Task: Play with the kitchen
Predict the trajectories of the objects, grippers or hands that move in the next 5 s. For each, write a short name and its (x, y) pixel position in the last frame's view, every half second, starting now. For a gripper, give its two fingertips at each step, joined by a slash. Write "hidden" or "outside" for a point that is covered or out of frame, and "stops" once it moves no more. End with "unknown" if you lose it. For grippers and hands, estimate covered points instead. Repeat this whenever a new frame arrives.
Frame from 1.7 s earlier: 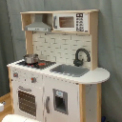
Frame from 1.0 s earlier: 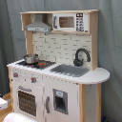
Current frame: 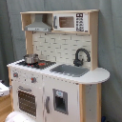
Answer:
gripper: (4, 81)/(11, 86) (6, 72)/(13, 77) (10, 66)/(17, 71) (13, 60)/(20, 64) (16, 55)/(23, 59) (21, 51)/(28, 54) (24, 47)/(31, 49) (26, 44)/(33, 45) (28, 40)/(36, 41) (30, 38)/(38, 39) (32, 35)/(40, 36)

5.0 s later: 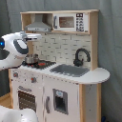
gripper: (32, 35)/(40, 36) (34, 32)/(43, 33) (39, 28)/(48, 29) (47, 27)/(56, 27) (51, 27)/(59, 28) (52, 26)/(60, 26) (56, 26)/(56, 26) (54, 27)/(54, 27) (52, 27)/(52, 27) (51, 28)/(51, 28) (50, 28)/(50, 28)

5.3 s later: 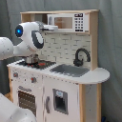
gripper: (50, 28)/(50, 28) (42, 25)/(51, 26) (35, 15)/(45, 16) (29, 9)/(39, 9) (24, 6)/(34, 6) (20, 4)/(30, 5) (18, 4)/(28, 5) (19, 5)/(29, 7) (20, 7)/(30, 11) (21, 8)/(30, 12) (22, 8)/(31, 14)

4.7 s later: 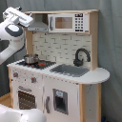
gripper: (21, 8)/(31, 13) (22, 9)/(31, 15) (23, 10)/(31, 17) (23, 11)/(31, 19) (23, 12)/(30, 21) (23, 13)/(29, 23) (23, 14)/(29, 25) (26, 15)/(31, 26) (31, 15)/(35, 26) (37, 17)/(40, 28) (39, 19)/(42, 30)

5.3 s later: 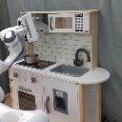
gripper: (41, 24)/(41, 25) (50, 24)/(50, 24) (53, 23)/(53, 23) (50, 24)/(50, 24) (50, 26)/(50, 26) (52, 27)/(52, 27) (52, 28)/(52, 28) (53, 27)/(53, 27) (52, 20)/(53, 33) (46, 19)/(47, 31) (34, 20)/(37, 31)

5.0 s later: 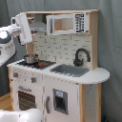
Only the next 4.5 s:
gripper: (34, 20)/(37, 31) (21, 23)/(25, 33) (9, 27)/(15, 36) (7, 36)/(13, 45) (6, 45)/(13, 52) (5, 49)/(11, 56) (2, 52)/(9, 59) (5, 59)/(12, 66) (8, 64)/(15, 71) (7, 66)/(14, 74)

